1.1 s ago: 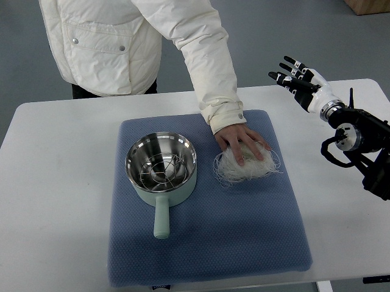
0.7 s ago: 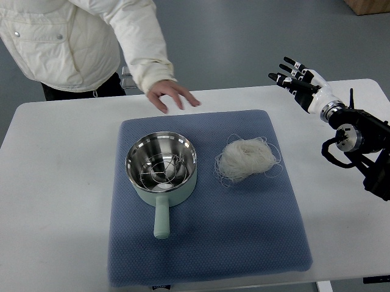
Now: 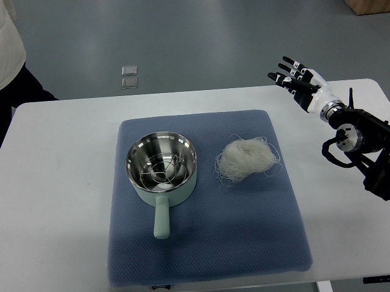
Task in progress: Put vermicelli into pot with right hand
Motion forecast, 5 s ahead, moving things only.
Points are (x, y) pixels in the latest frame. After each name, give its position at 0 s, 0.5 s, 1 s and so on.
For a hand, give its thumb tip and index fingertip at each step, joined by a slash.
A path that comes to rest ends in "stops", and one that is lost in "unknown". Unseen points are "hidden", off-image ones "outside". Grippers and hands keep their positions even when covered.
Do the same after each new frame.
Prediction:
white vermicelli bundle: (246, 159) (246, 159) (246, 159) (246, 159) (246, 159) (246, 159) (247, 158) (249, 157) (240, 121) (205, 106) (155, 129)
black and white robot hand: (268, 75)/(283, 58) (266, 75)/(282, 57) (258, 80)/(272, 58) (243, 100)/(230, 59) (260, 142)/(227, 111) (257, 159)/(222, 134) (254, 166)/(224, 144) (251, 166)/(229, 147) (237, 129)/(220, 109) (201, 113)/(183, 90) (154, 138)/(129, 112)

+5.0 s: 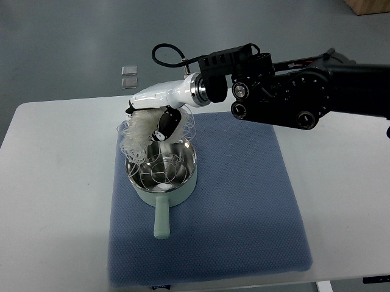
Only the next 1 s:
white vermicelli bundle: (154, 130) (162, 156) (164, 164)
black and white robot hand: (154, 138)/(128, 113) (167, 153)/(134, 128) (177, 111)/(151, 77)

